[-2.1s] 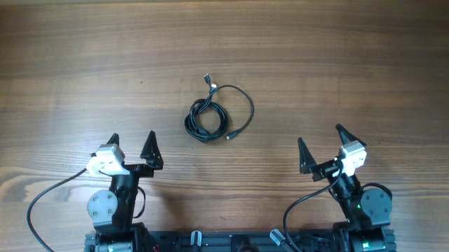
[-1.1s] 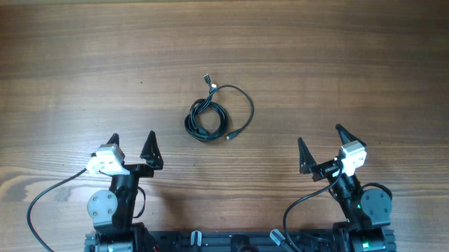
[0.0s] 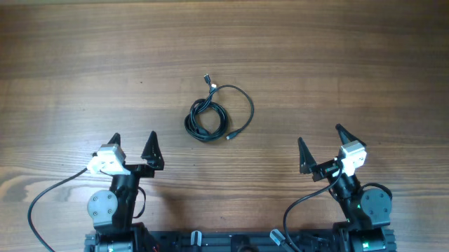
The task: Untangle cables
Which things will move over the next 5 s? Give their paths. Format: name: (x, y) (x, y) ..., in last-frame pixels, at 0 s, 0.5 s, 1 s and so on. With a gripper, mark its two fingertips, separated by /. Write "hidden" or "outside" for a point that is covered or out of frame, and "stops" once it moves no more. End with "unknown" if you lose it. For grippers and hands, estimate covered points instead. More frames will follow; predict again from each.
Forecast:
robot's left gripper: (119, 134)/(153, 133) (134, 127)/(165, 129) (138, 114)/(167, 112) (131, 99)/(163, 96) (125, 84)/(159, 81) (127, 87)/(160, 83) (136, 89)/(166, 82) (155, 91)/(186, 83) (155, 90)/(186, 82) (155, 89)/(186, 81) (178, 97)/(198, 94)

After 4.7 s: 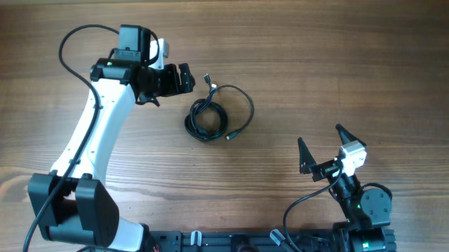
black cable with thick plugs: (220, 114) (220, 114) (219, 110) (217, 99) (212, 75) (216, 74) (222, 74) (228, 75) (235, 77) (228, 96) (221, 115)
black cable with silver USB plugs: (207, 117) (207, 117) (209, 115) (211, 106) (215, 83) (221, 81) (228, 81) (234, 83) (241, 85) (232, 103) (224, 120)
thin black cable with small plugs: (206, 116) (206, 116) (208, 114) (211, 106) (215, 83) (222, 81) (229, 81) (236, 83) (243, 85) (240, 101) (237, 118)
robot's left gripper: (163, 89)/(194, 82) (181, 104)/(199, 103) (189, 112)/(202, 111) (200, 114)/(201, 114) (199, 89)/(199, 88) (198, 85)/(198, 85) (218, 92)/(219, 92) (223, 90)/(223, 90) (227, 87)/(227, 87) (209, 109)/(209, 109) (196, 110)/(206, 113)
robot's right gripper: (301, 139)/(337, 126) (301, 139)/(337, 126) (301, 139)/(337, 126) (302, 138)/(339, 125) (288, 145)/(313, 125) (260, 75)/(274, 73) (245, 78)/(262, 86) (247, 84)/(252, 88) (254, 92)/(256, 93) (251, 106)/(253, 107) (272, 105)/(278, 107)

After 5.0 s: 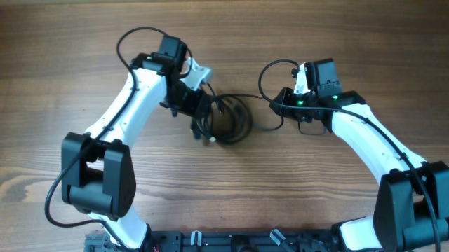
black cable with thick plugs: (221, 115) (222, 116) (222, 114) (236, 84) (249, 58) (248, 59) (243, 59) (233, 64) (228, 68) (216, 66) (208, 75)
black cable with silver USB plugs: (224, 120) (225, 120) (224, 120) (236, 110) (247, 100) (245, 100) (238, 101) (234, 102) (234, 104) stops
thin black cable with small plugs: (237, 118) (241, 122) (241, 123) (253, 117) (263, 111) (264, 110) (256, 115) (251, 116) (250, 114) stops
robot's left gripper: (196, 110)/(206, 113) (184, 107)/(214, 98) (201, 106)/(202, 106) (242, 59)/(242, 59) (240, 27)/(240, 27) (240, 25)/(240, 25) (239, 25)/(239, 25) (235, 40)/(235, 40) (218, 29)/(218, 29) outside (145, 24)/(145, 24)
robot's right gripper: (272, 105)/(278, 107) (271, 91)/(288, 97) (272, 91)/(292, 98) (270, 91)/(289, 97) (268, 91)/(287, 98) (262, 94)/(280, 103) (243, 94)/(253, 99) (238, 94)/(248, 99) (246, 103)/(247, 104) (250, 105)/(251, 106) (253, 109)/(254, 110)

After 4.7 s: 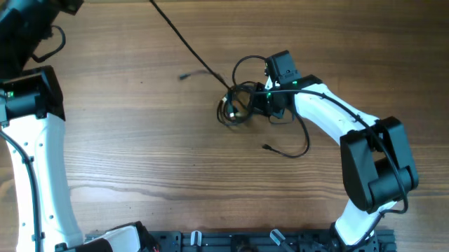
black cable with thick plugs: (208, 64) (208, 82) (208, 100) (208, 118) (207, 117) (207, 114) (209, 109) (221, 93) (217, 102) (198, 120) (284, 90)
black cable with silver USB plugs: (237, 104) (238, 105) (239, 107) (240, 109) (240, 109) (240, 108) (241, 106) (246, 103) stops
thin black cable with small plugs: (253, 109) (253, 113) (254, 116) (255, 120) (255, 120) (254, 119) (253, 118) stops
robot's left gripper: outside (162, 57)/(162, 57) (156, 89)/(156, 89) (161, 98)/(161, 98) (160, 96)/(163, 96) (159, 90)/(162, 88) (159, 90)/(163, 88) (158, 90)/(163, 88) (159, 90)/(163, 88) (156, 92)/(159, 89) (154, 91)/(158, 89)
robot's right gripper: (250, 106)/(251, 107) (248, 113)/(253, 114) (241, 96)/(258, 103) (241, 109)/(257, 114) (252, 107)/(268, 109) (247, 99)/(248, 99) (238, 79)/(239, 79) (264, 54)/(264, 54) (233, 73)/(233, 74) (222, 75)/(222, 75) outside

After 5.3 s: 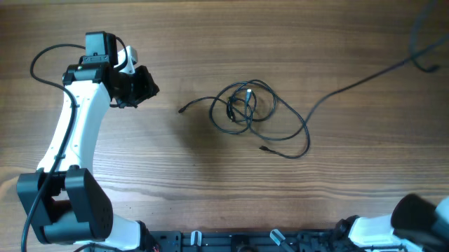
black cable with thick plugs: (340, 90) (390, 92) (402, 101) (399, 122) (396, 134) (396, 139) (396, 141) (396, 141) (411, 130) (427, 134) (423, 137)
robot's right gripper: outside outside outside (400, 75)/(400, 75) (367, 100)/(391, 114) (405, 55)/(437, 77) (354, 104)/(372, 127) (364, 108)/(373, 123) (406, 83)/(406, 83) outside (424, 68)/(442, 98)

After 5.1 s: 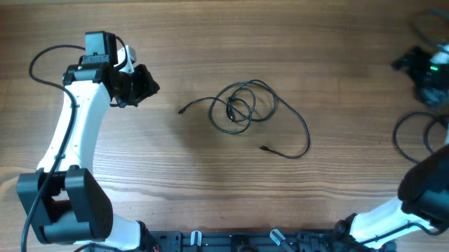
black cable with silver USB plugs: (248, 104) (248, 104) (248, 104) (249, 90) (249, 64) (260, 41) (262, 39) (270, 43) (277, 40) (319, 52) (352, 54)
thin black cable with small plugs: (251, 116) (251, 116) (251, 116) (254, 114) (260, 112) stops
robot's left gripper: (152, 91)/(159, 87) (172, 86)/(179, 83) (187, 84)/(195, 81) (198, 84)/(209, 80) (195, 84)/(213, 79) (216, 70)/(241, 68) (246, 69)/(265, 75) (237, 63)/(254, 79) (250, 68)/(250, 68) (226, 80)/(226, 80) (260, 60)/(260, 60)
robot's right gripper: (389, 62)/(412, 86) (254, 79)/(276, 85) (246, 99)/(250, 100) (245, 76)/(246, 76) (240, 48)/(241, 48) (259, 15)/(259, 15) outside (289, 9)/(289, 9) (296, 5)/(296, 5) outside (446, 44)/(446, 44)

